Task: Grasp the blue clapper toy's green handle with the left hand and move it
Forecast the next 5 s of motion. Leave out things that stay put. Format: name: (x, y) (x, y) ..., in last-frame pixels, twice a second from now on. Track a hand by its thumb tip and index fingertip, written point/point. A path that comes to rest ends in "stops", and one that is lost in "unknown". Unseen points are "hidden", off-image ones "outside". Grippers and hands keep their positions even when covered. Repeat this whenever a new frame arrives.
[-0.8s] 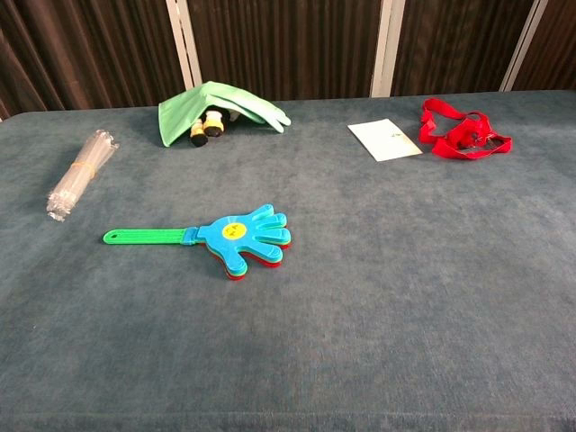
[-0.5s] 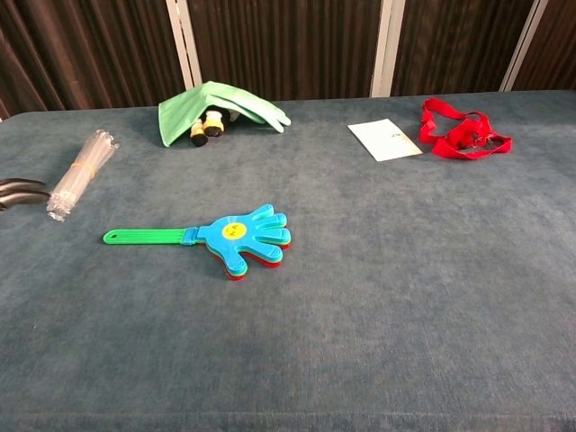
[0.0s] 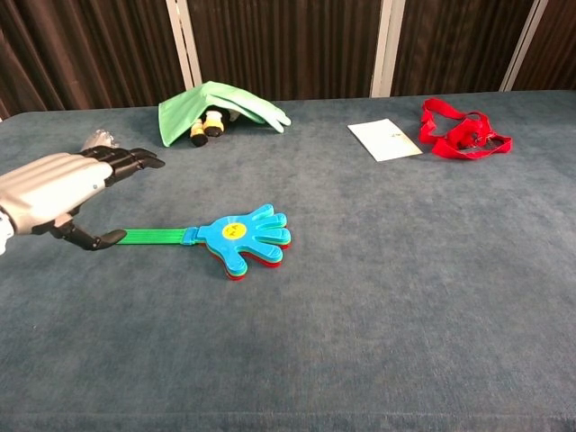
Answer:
blue hand clapper toy with green handle: (216, 239) (216, 239) (216, 239) (215, 239) (214, 237) (218, 229) (227, 224) (240, 220) (214, 58) (242, 148) (147, 98)
left five-fingered robot hand: (125, 232)/(146, 166) (162, 237)/(186, 204) (167, 246)/(183, 223) (169, 247)/(178, 230) (169, 242)/(177, 226) (171, 235)/(178, 221) (177, 230)/(184, 218) (188, 225)/(196, 214) (167, 110)/(175, 95) (189, 175)/(198, 159) (147, 81)/(143, 74)

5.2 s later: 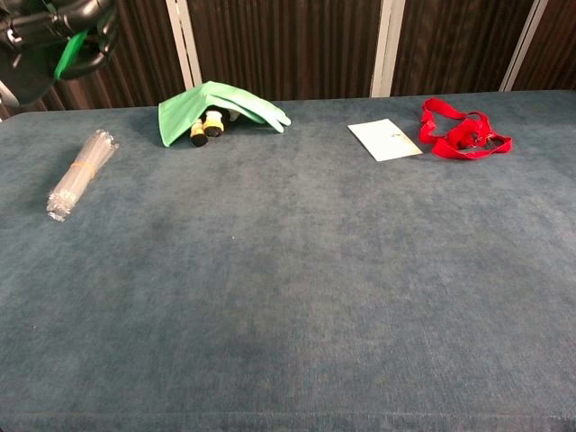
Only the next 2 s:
blue hand clapper toy with green handle: (76, 41) (251, 189) (232, 228) (216, 230) (215, 231)
left five-fingered robot hand: (112, 1)/(101, 0) (196, 206)/(205, 189) (182, 229)/(191, 216) (167, 239)/(195, 182) (112, 207)/(150, 129)

